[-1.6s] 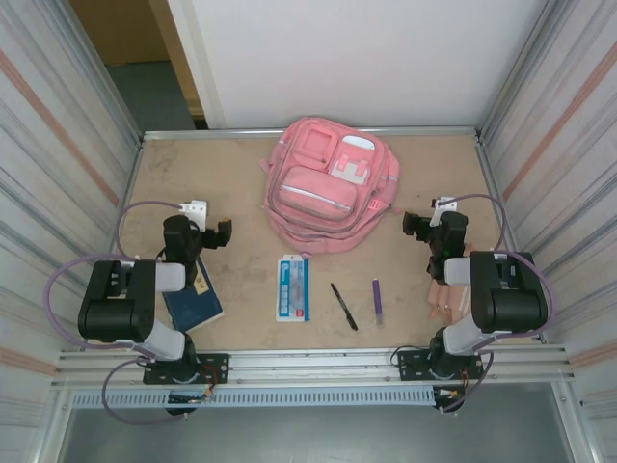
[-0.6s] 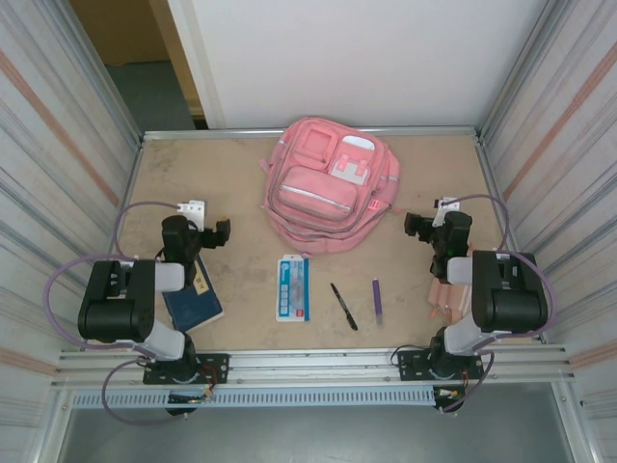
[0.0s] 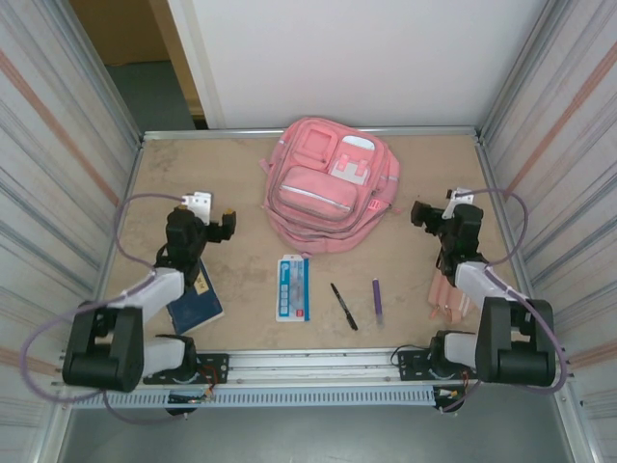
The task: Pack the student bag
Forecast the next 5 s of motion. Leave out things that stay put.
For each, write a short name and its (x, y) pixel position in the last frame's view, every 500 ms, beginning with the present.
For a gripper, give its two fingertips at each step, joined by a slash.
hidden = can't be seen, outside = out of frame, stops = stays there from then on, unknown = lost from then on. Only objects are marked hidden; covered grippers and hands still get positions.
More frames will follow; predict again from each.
pink backpack: (331, 185) (331, 185) (331, 184) (332, 178) (330, 177) (329, 175) (321, 180) (314, 185) (311, 187) (308, 189) (307, 190)
robot's left gripper: (195, 204)/(229, 209) (203, 207)/(235, 195) (263, 243)/(290, 236) (277, 246)/(299, 238) (277, 246)/(299, 236) (289, 236)/(301, 230) (283, 231)/(287, 229) (255, 239)/(258, 237) (247, 244)/(256, 237) (247, 240)/(260, 230) (243, 247)/(253, 237)
robot's right gripper: (420, 203)/(452, 209) (373, 218)/(397, 219) (334, 222)/(355, 211) (315, 216)/(323, 208) (304, 202)/(319, 189) (319, 211)/(336, 199) (319, 216)/(337, 203) (300, 224)/(317, 201) (294, 218)/(296, 215) (292, 204)/(293, 202) (291, 200)/(292, 199)

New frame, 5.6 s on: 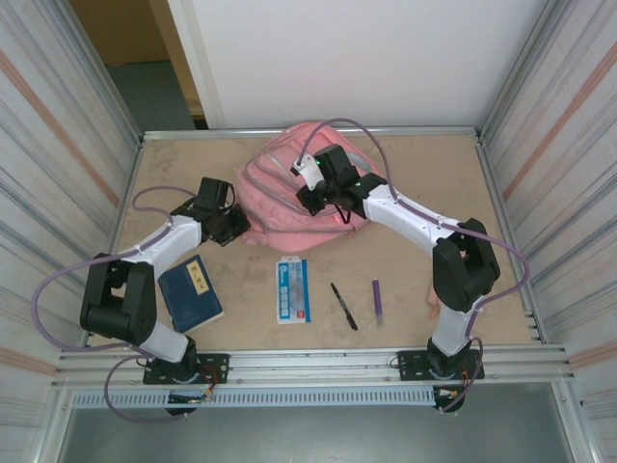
pink backpack: (307, 188) (310, 184) (313, 179) (313, 182) (313, 184) (321, 188) (329, 192) (334, 194) stops
robot's left gripper: (246, 225)/(247, 224) (254, 195)/(255, 194) (260, 189)/(261, 188) (262, 191)/(263, 191) (261, 191)/(262, 190) (272, 197)/(273, 196) (272, 207)/(273, 207) (254, 222)/(264, 214) (288, 235)/(300, 233) (303, 250)/(313, 249) (291, 254)/(303, 252)
robot's right gripper: (299, 193)/(301, 192) (318, 206)/(334, 198) (349, 248)/(364, 247) (349, 235)/(359, 233) (350, 239)/(350, 239) (340, 237)/(342, 237) (330, 252)/(335, 252) (303, 258)/(315, 255) (343, 235)/(363, 232) (328, 252)/(342, 239) (335, 243)/(339, 233)

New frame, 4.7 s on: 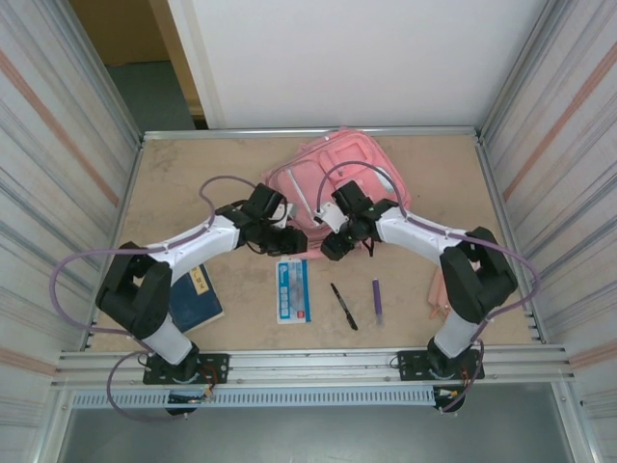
pink backpack: (335, 194) (335, 194) (335, 194) (335, 194) (334, 194) (333, 193) (331, 192) (328, 191) (324, 190) (320, 192) (319, 194)
robot's left gripper: (299, 249)/(309, 248) (291, 254)/(304, 252) (293, 253)/(306, 251) (294, 252)/(306, 250) (272, 250)/(284, 246) (265, 253)/(278, 249) (294, 245)/(307, 245) (311, 233)/(324, 235) (327, 251)/(338, 255) (312, 245)/(325, 247) (319, 243)/(325, 244)
robot's right gripper: (326, 249)/(338, 235) (335, 244)/(339, 234) (338, 248)/(340, 240) (338, 244)/(338, 243) (318, 236)/(322, 215) (303, 223)/(304, 217) (305, 198)/(306, 195) (309, 193)/(311, 190) (309, 187)/(311, 186) (303, 187)/(305, 186) (302, 187)/(303, 186)

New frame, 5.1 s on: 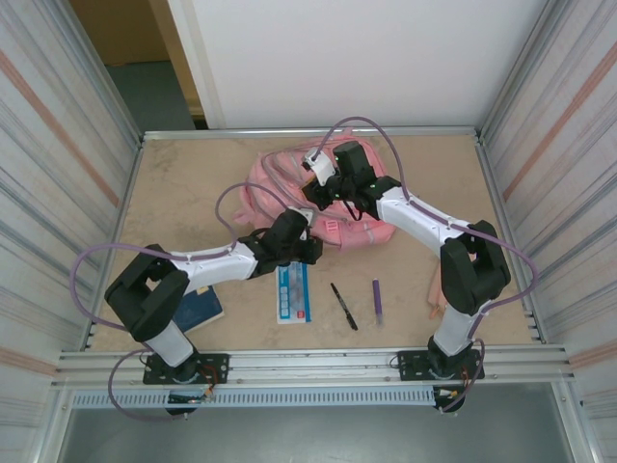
pink backpack: (319, 194) (317, 196) (315, 196) (318, 200) (325, 203) (333, 204) (342, 204) (342, 205) (343, 206) (346, 207) (349, 207)
robot's left gripper: (319, 244)/(323, 245) (309, 244)/(319, 245) (309, 244)/(315, 244) (305, 244)/(306, 245) (282, 239)/(282, 239) (266, 229)/(270, 229) (302, 248)/(312, 249) (300, 249)/(310, 249) (304, 242)/(306, 242) (273, 238)/(273, 238) (272, 237)/(272, 237)
robot's right gripper: (301, 187)/(303, 186) (300, 187)/(301, 186) (297, 188)/(299, 186) (300, 191)/(302, 189) (309, 199)/(310, 197) (325, 209)/(325, 207) (323, 202)/(324, 200) (319, 201)/(321, 199) (321, 201)/(322, 200) (324, 209)/(325, 207) (329, 219)/(330, 216)

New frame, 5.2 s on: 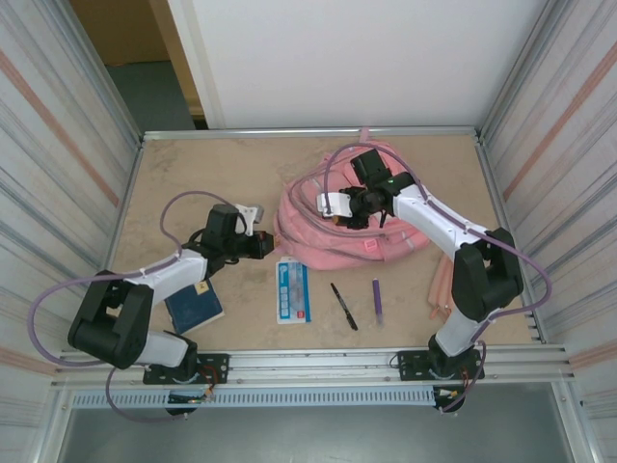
pink backpack: (351, 207) (351, 200) (350, 198) (350, 195) (348, 193) (347, 195) (348, 197) (348, 198) (349, 199) (340, 197) (327, 194)
robot's left gripper: (276, 239)/(276, 239) (285, 246)/(285, 246) (286, 244)/(286, 244) (285, 240)/(285, 240) (281, 241)/(289, 243) (281, 244)/(292, 248) (288, 244)/(288, 244) (293, 238)/(293, 238) (315, 241)/(316, 241) (298, 233)/(298, 233) (278, 238)/(278, 238)
robot's right gripper: (334, 218)/(334, 215) (335, 241)/(333, 221) (315, 256)/(319, 235) (315, 243)/(316, 237) (318, 243)/(318, 242) (317, 247)/(317, 247) (324, 249)/(324, 249) (337, 238)/(341, 219) (325, 248)/(329, 230) (326, 240)/(326, 240) (327, 230)/(326, 223)

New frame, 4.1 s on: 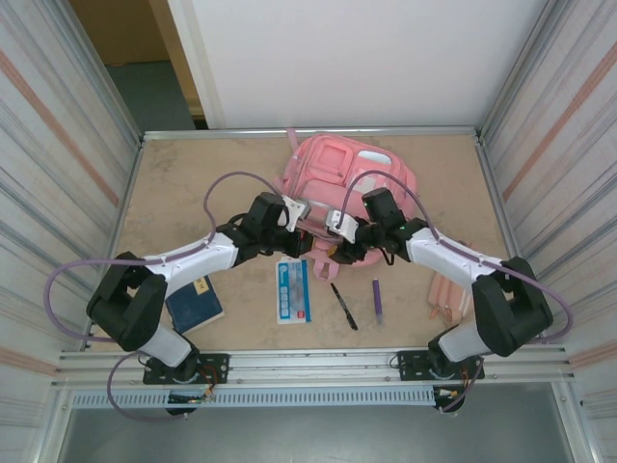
pink backpack: (349, 199) (336, 196) (323, 193) (311, 191) (309, 195) (307, 200) (304, 206) (303, 209) (303, 209) (303, 209) (299, 205)
robot's left gripper: (317, 241)/(317, 241) (280, 226)/(280, 226) (288, 243)/(288, 243) (322, 241)/(322, 241) (286, 233)/(286, 233) (264, 225)/(265, 225) (239, 233)/(254, 226) (251, 245)/(271, 237) (222, 262)/(248, 247) (196, 291)/(225, 271) (205, 290)/(231, 270)
robot's right gripper: (327, 252)/(331, 236) (323, 235)/(323, 235) (335, 231)/(335, 214) (328, 252)/(329, 229) (324, 240)/(324, 239) (328, 247)/(328, 246) (324, 257)/(336, 220) (373, 220)/(407, 217) (339, 247)/(362, 243) (329, 230)/(353, 231) (336, 224)/(338, 225)

